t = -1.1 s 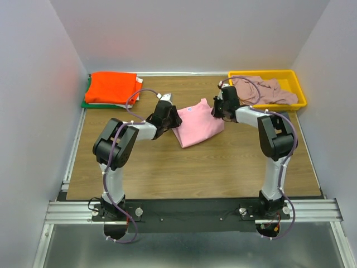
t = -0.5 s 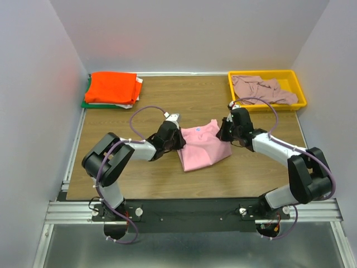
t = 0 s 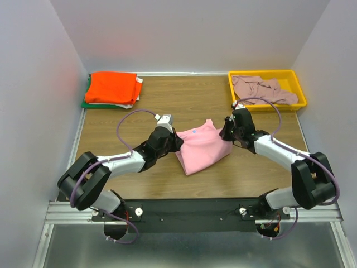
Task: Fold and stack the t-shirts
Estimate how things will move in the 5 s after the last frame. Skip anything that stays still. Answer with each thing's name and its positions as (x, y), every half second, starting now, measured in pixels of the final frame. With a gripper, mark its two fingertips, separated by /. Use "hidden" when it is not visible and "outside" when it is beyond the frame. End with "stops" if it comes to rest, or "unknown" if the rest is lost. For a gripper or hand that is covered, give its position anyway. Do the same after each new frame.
pink t-shirt: (203, 147) (200, 143) (196, 141) (192, 137) (186, 135) (186, 135) (186, 134) (186, 134) (187, 133) (184, 128) (176, 117)
robot's left gripper: (183, 141)/(183, 141) (175, 141)/(175, 141) (173, 140)/(173, 140) (165, 135)/(165, 135) (163, 136)/(163, 136) (159, 135)/(169, 131) (157, 139)/(170, 136) (165, 140)/(177, 137) (174, 139)/(176, 138) (170, 133)/(170, 133) (165, 111)/(165, 111)
robot's right gripper: (221, 133)/(221, 133) (214, 121)/(214, 121) (207, 118)/(207, 118) (200, 114)/(201, 114) (193, 115)/(205, 113) (190, 119)/(203, 116) (190, 128)/(203, 126) (190, 127)/(203, 126) (189, 129)/(202, 127) (194, 137)/(207, 136) (199, 131)/(213, 130)

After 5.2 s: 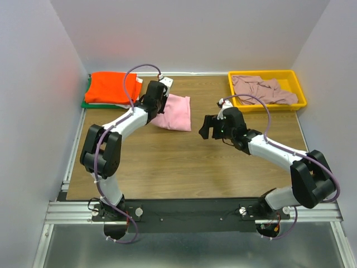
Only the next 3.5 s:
pink t-shirt: (172, 113) (161, 104) (149, 94) (138, 85) (134, 81) (129, 81) (123, 85) (117, 89)
robot's left gripper: (159, 105)/(159, 105) (152, 92)/(152, 92) (136, 76)/(136, 76) (128, 71)/(128, 71) (124, 66)/(124, 66) (117, 64)/(117, 64) (105, 65)/(108, 67) (86, 72)/(104, 75)
robot's right gripper: (200, 131)/(214, 130) (201, 133)/(215, 131) (201, 135)/(216, 132) (201, 135)/(216, 133) (200, 137)/(215, 135) stops

